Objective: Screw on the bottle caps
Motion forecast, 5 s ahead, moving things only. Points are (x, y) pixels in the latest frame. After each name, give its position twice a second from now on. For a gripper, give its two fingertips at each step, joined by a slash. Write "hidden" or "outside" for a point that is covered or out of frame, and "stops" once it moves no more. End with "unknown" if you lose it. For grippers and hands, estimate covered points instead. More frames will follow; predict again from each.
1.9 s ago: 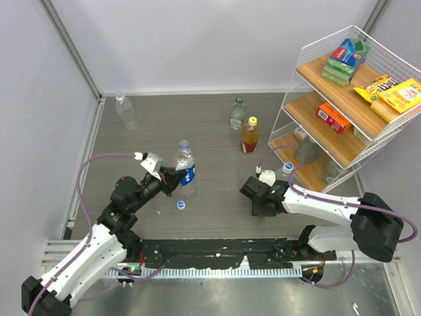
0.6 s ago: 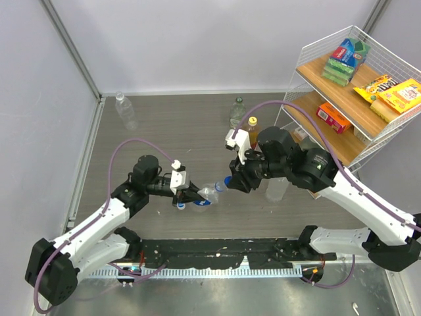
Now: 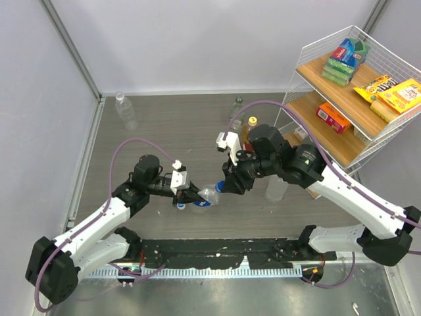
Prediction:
clear bottle with blue label: (206, 196) (204, 191) (203, 185) (203, 179) (207, 179) (208, 184) (205, 192) (205, 192) (204, 191) (201, 185) (197, 175)
solid blue bottle cap: (221, 186) (220, 180) (218, 173) (217, 168) hidden (222, 170) (220, 181) (220, 182) (219, 182) (216, 175) (208, 159)
robot's left gripper: (205, 197)/(205, 199) (206, 195)/(206, 197) (204, 185)/(204, 187) (204, 178)/(204, 180) (209, 175)/(209, 177) (207, 185)/(207, 187) (205, 190)/(204, 192) (205, 191)/(204, 193) (204, 191)/(204, 193) (201, 183)/(201, 185) (197, 175)/(198, 177)
robot's right gripper: (222, 189)/(225, 182) (221, 188)/(224, 180) (218, 175)/(224, 170) (216, 167)/(225, 164) (214, 165)/(232, 156) (227, 174)/(239, 155) (225, 191)/(226, 170) (222, 192)/(221, 174) (221, 187)/(221, 179) (216, 179)/(219, 171) (205, 158)/(212, 156)

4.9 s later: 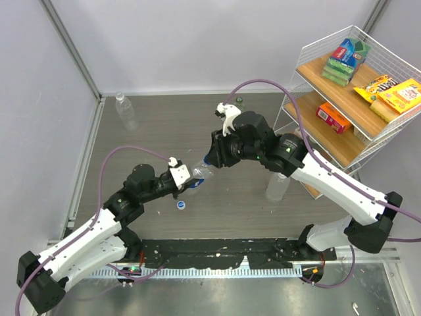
clear bottle with blue label: (197, 176) (197, 166) (199, 175) (201, 188) (200, 189) (198, 185) (197, 175) (200, 167) (203, 169) (204, 179) (206, 190)
solid blue bottle cap: (208, 160) (208, 152) (212, 165) (215, 181) (215, 182) (212, 176) (208, 162) (212, 149) (216, 155) (218, 169) (220, 183)
robot's left gripper: (198, 176)/(199, 178) (199, 164)/(200, 166) (199, 180)/(199, 182) (200, 189)/(200, 191) (200, 190)/(200, 192) (196, 182)/(196, 184) (197, 177)/(197, 179) (199, 166)/(200, 168) (201, 169)/(202, 171) (205, 190)/(204, 192) (205, 191)/(204, 193)
robot's right gripper: (206, 161)/(212, 158) (200, 163)/(219, 153) (221, 183)/(229, 160) (224, 195)/(223, 170) (217, 188)/(216, 178) (214, 179)/(215, 172) (208, 164)/(213, 160) (205, 153)/(219, 148) (221, 173)/(233, 149) (226, 197)/(226, 170) (221, 199)/(220, 176)

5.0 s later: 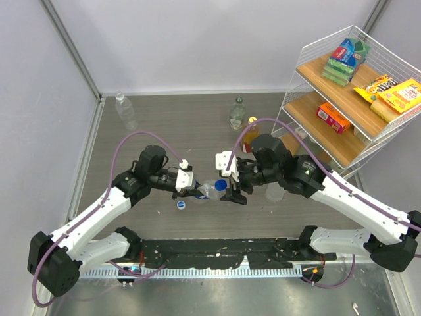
clear bottle with blue label: (206, 191) (206, 192) (205, 188) (204, 174) (204, 165) (206, 161) (205, 173) (205, 184) (204, 188) (204, 188) (203, 182)
solid blue bottle cap: (220, 184) (220, 185) (220, 181) hidden hidden hidden (217, 170) (216, 175) (216, 179) (215, 179) (215, 173)
robot's left gripper: (205, 191)/(204, 193) (205, 191)/(205, 193) (206, 188)/(206, 190) (203, 174)/(204, 176) (203, 164)/(205, 166) (210, 161)/(211, 162) (204, 170)/(205, 172) (204, 186)/(203, 188) stops
robot's right gripper: (221, 199)/(220, 176) (220, 197)/(220, 177) (220, 188)/(221, 178) (215, 166)/(221, 162) (214, 147)/(221, 147) (211, 148)/(232, 144) (221, 176)/(232, 155) (225, 192)/(224, 168) (219, 191)/(217, 169) (215, 187)/(214, 172) (214, 181)/(214, 171)

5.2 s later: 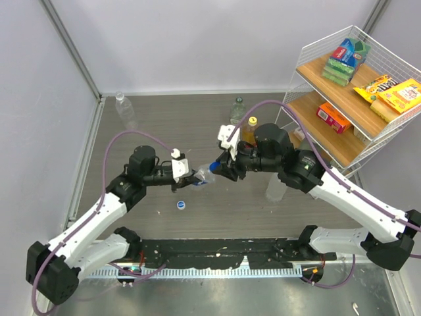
clear bottle with blue label: (203, 176) (202, 167) (205, 165) (206, 169) (207, 177) (208, 184) (207, 184) (202, 173) (206, 170) (209, 166) (212, 164)
solid blue bottle cap: (214, 167) hidden (222, 153) (221, 159) (220, 168) (221, 177) (220, 180) (214, 163) hidden hidden hidden
robot's left gripper: (202, 177)/(203, 179) (200, 171)/(201, 173) (202, 165)/(203, 167) (202, 163)/(204, 165) (204, 182)/(205, 184) (205, 184)/(205, 187) (204, 183)/(204, 186) (199, 173)/(200, 175) (203, 172)/(204, 174) (205, 168)/(206, 170) (206, 167)/(207, 168)
robot's right gripper: (213, 170)/(215, 162) (209, 151)/(216, 148) (209, 147)/(223, 145) (217, 151)/(236, 139) (223, 192)/(225, 164) (220, 193)/(220, 172) (218, 184)/(218, 174) (211, 162)/(216, 155) (215, 152)/(222, 151) (220, 148)/(227, 150) (220, 146)/(229, 148)

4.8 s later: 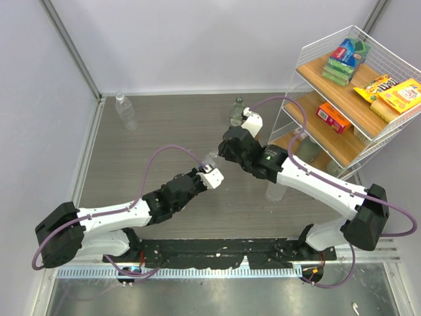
clear bottle with blue label: (210, 163) (217, 165) (224, 166) (250, 159) (265, 152) stops
robot's left gripper: (205, 168)/(206, 169) (215, 165)/(217, 167) (212, 156)/(227, 173) (194, 150)/(215, 165) (176, 155)/(197, 156) (173, 156)/(195, 158) (174, 157)/(195, 158) (171, 159)/(193, 159) (152, 159)/(175, 156) (119, 148)/(140, 138) (114, 115)/(133, 112)
robot's right gripper: (220, 147)/(228, 149) (220, 147)/(232, 149) (225, 147)/(236, 148) (252, 136)/(264, 137) (268, 132)/(279, 134) (264, 134)/(279, 137) (260, 134)/(282, 136) (257, 121)/(279, 120) (226, 117)/(242, 108) (189, 145)/(205, 139) (189, 148)/(203, 139)

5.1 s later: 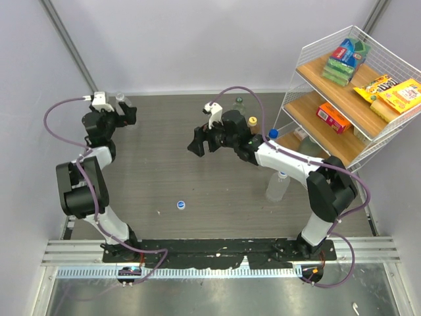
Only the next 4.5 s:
clear unlabeled bottle: (126, 112) (127, 110) (128, 108) (128, 108) (130, 107) (132, 106) (143, 104) (164, 113) (176, 142) (163, 157)
robot's left gripper: (115, 108)/(135, 107) (120, 108)/(139, 109) (122, 112)/(141, 114) (122, 111)/(140, 112) (121, 108)/(137, 109) (124, 106)/(135, 107) (128, 98)/(137, 100) (178, 112)/(180, 117) (184, 150)/(188, 158) (150, 153)/(160, 153)
robot's right gripper: (189, 148)/(203, 138) (188, 146)/(202, 135) (191, 146)/(204, 134) (193, 147)/(206, 134) (194, 144)/(208, 131) (198, 135)/(213, 122) (204, 140)/(220, 126) (215, 146)/(231, 131) (234, 155)/(249, 140) (199, 195)/(215, 183)

